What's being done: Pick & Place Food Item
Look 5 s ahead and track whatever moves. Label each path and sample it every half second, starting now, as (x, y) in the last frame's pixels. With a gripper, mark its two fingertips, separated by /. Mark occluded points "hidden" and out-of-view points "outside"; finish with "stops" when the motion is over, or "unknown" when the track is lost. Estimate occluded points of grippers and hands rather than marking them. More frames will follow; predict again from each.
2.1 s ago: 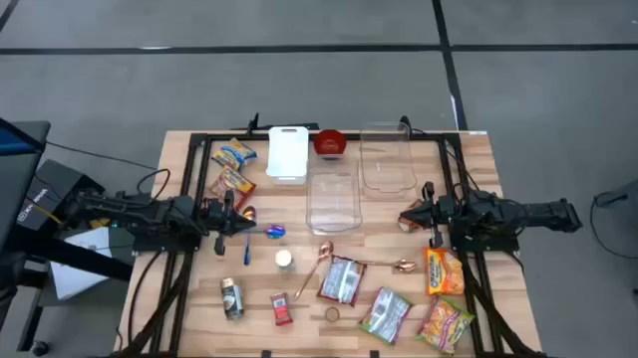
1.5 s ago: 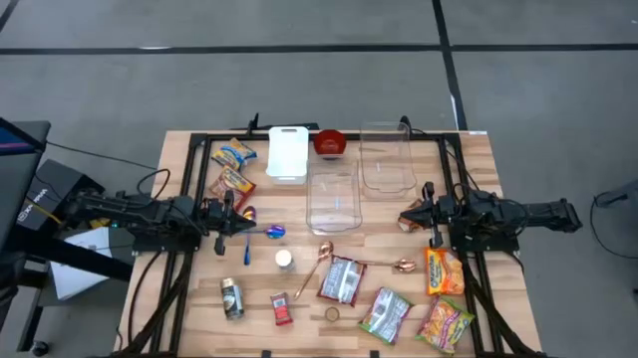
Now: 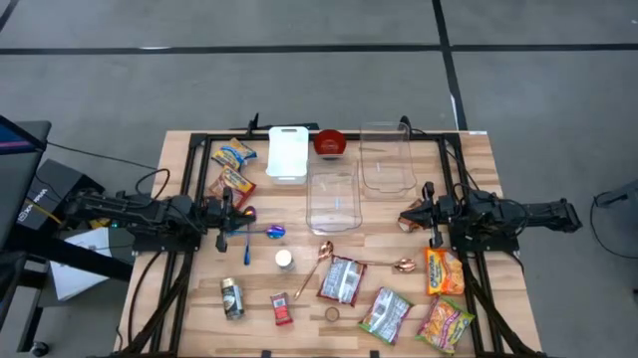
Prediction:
robot's left gripper: (257, 216)/(257, 217) (213, 167)/(213, 167) (198, 160)/(198, 160) (168, 139)/(168, 139) (160, 119)/(160, 122) (204, 78)/(227, 96) (239, 69)/(256, 90) (253, 136)/(255, 154) (243, 174)/(240, 190) (247, 178)/(245, 193) (250, 179)/(249, 193)
robot's right gripper: (401, 214)/(401, 214) (401, 214)/(401, 214) (410, 199)/(410, 199) (502, 157)/(502, 157) (566, 135)/(565, 133) (557, 113)/(547, 96) (569, 109)/(558, 90) (567, 112)/(555, 93) (564, 116)/(552, 96) (556, 118)/(544, 99) (555, 119)/(542, 99)

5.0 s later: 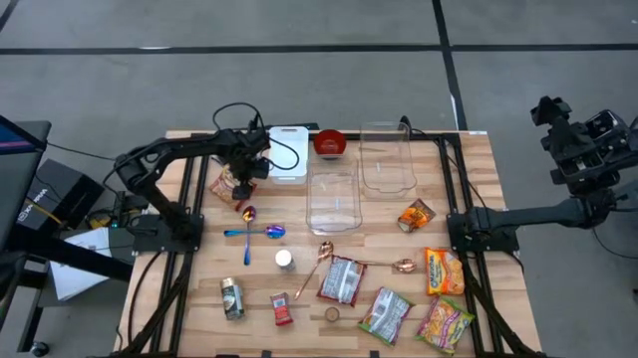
red and yellow snack bag: (232, 188) (232, 188) (232, 188) (238, 181) (265, 145) (292, 109) (322, 108) (325, 115) (326, 118) (330, 127) (332, 131)
robot's left gripper: (250, 179)/(249, 193) (249, 185)/(249, 189) (243, 190)/(243, 190) (243, 188)/(243, 188) (268, 160)/(268, 160) (285, 98)/(285, 98) (310, 94)/(310, 94) (314, 100)/(314, 100) (315, 103)/(315, 103) (321, 112)/(321, 112) (324, 116)/(324, 116)
robot's right gripper: (555, 119)/(542, 99) (554, 119)/(541, 100) (555, 119)/(541, 100) (551, 120)/(538, 101) (499, 131)/(491, 112) (420, 141)/(420, 120) (371, 122)/(378, 102) (351, 127)/(354, 106) (344, 126)/(347, 105) (342, 124)/(345, 103) (340, 131)/(343, 110)

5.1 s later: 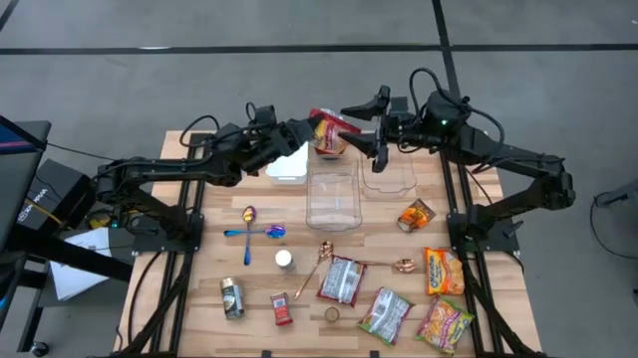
red and yellow snack bag: (332, 131) (332, 134) (332, 134) (333, 134) (334, 133) (354, 137) (375, 142) (385, 144) (382, 144) stops
robot's left gripper: (324, 116)/(324, 116) (325, 118)/(325, 118) (324, 118)/(324, 118) (324, 118)/(324, 118) (325, 122)/(326, 124) (283, 102)/(285, 114) (278, 108)/(281, 122) (296, 119)/(300, 132) stops
robot's right gripper: (340, 133)/(342, 112) (331, 136)/(333, 116) (331, 131)/(335, 112) (333, 123)/(333, 122) (336, 122)/(336, 122) (361, 133)/(361, 133) (384, 138)/(384, 138) (383, 134)/(383, 134) (378, 137)/(378, 137) (375, 136)/(375, 136) (376, 132)/(376, 129)

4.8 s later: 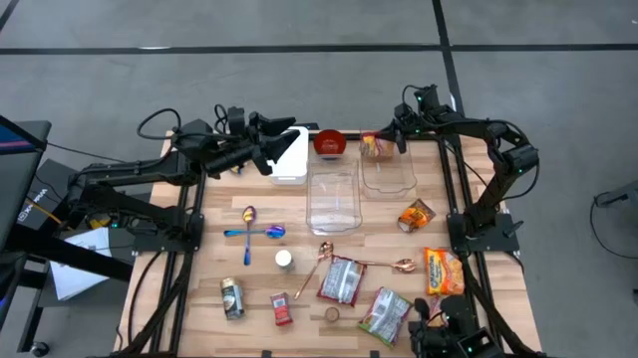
orange and brown snack packet: (416, 216) (416, 216) (416, 216) (416, 216) (416, 216) (416, 216) hidden hidden hidden (422, 223) (403, 233)
robot's left gripper: (296, 119)/(300, 131) (296, 119)/(300, 131) (297, 121)/(302, 135) (299, 134)/(306, 150) (299, 135)/(306, 151) (299, 141)/(305, 158) stops
robot's right gripper: (375, 135)/(375, 134) (380, 121)/(382, 116) (393, 112)/(395, 107) (406, 171)/(405, 168) (422, 212)/(423, 208) (409, 223)/(414, 219) (405, 231)/(411, 227) (405, 225)/(411, 220) (408, 223)/(414, 218) (408, 223)/(408, 223) (402, 223)/(402, 223)

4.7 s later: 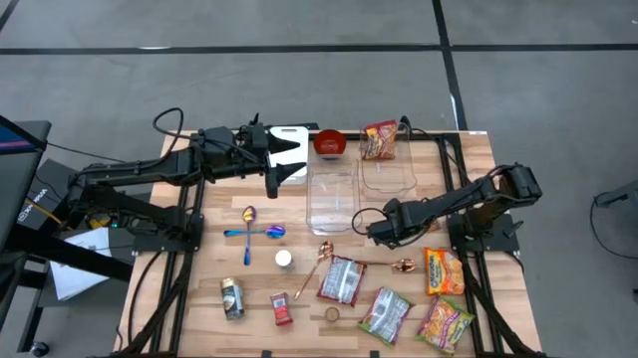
orange and brown snack packet: (422, 223) (391, 241) (379, 248) (379, 248) (379, 248) (379, 248) (379, 248) hidden hidden (387, 207) (399, 145)
robot's left gripper: (301, 145)/(306, 163) (301, 145)/(306, 163) (301, 145)/(306, 163) (303, 155)/(306, 173) (303, 171)/(305, 189) (303, 170)/(305, 189) (303, 169)/(305, 188) (304, 169)/(306, 188) (304, 170)/(306, 189) (315, 167)/(318, 185) (350, 160)/(348, 171)
robot's right gripper: (407, 223)/(407, 223) (400, 223)/(401, 223) (400, 226)/(400, 226) (381, 249)/(387, 236) (376, 254)/(379, 239) (366, 253)/(369, 239) (369, 253)/(371, 240) (370, 254)/(370, 253) (375, 257)/(375, 256) (383, 188)/(383, 187) (404, 134)/(404, 133)

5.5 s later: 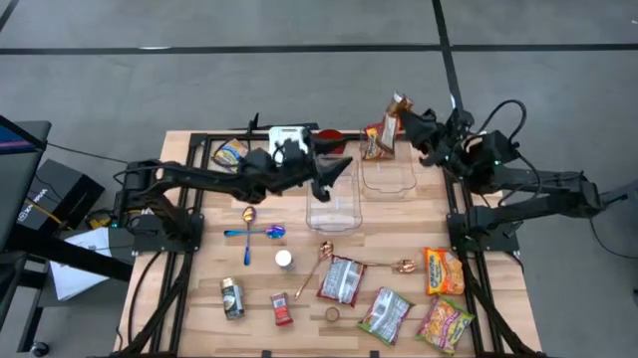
orange and brown snack packet: (394, 121) (382, 113) (360, 108) (356, 105) (352, 102) (343, 97) (331, 116) (333, 166) (341, 184) (335, 176) (329, 170)
robot's left gripper: (346, 138)/(352, 156) (346, 124)/(356, 143) (346, 122)/(355, 139) (339, 112)/(348, 123) (341, 118)/(342, 118) (334, 110)/(334, 110) (303, 98)/(303, 98) (337, 165)/(337, 165) (346, 179)/(346, 179) (338, 169)/(338, 169) (332, 166)/(332, 166)
robot's right gripper: (401, 107)/(401, 107) (387, 102)/(387, 102) (364, 96)/(364, 96) (357, 95)/(357, 95) (358, 94)/(357, 94) (360, 97)/(356, 96) (371, 104)/(364, 99) (397, 103)/(390, 95) (415, 104)/(406, 95) stops

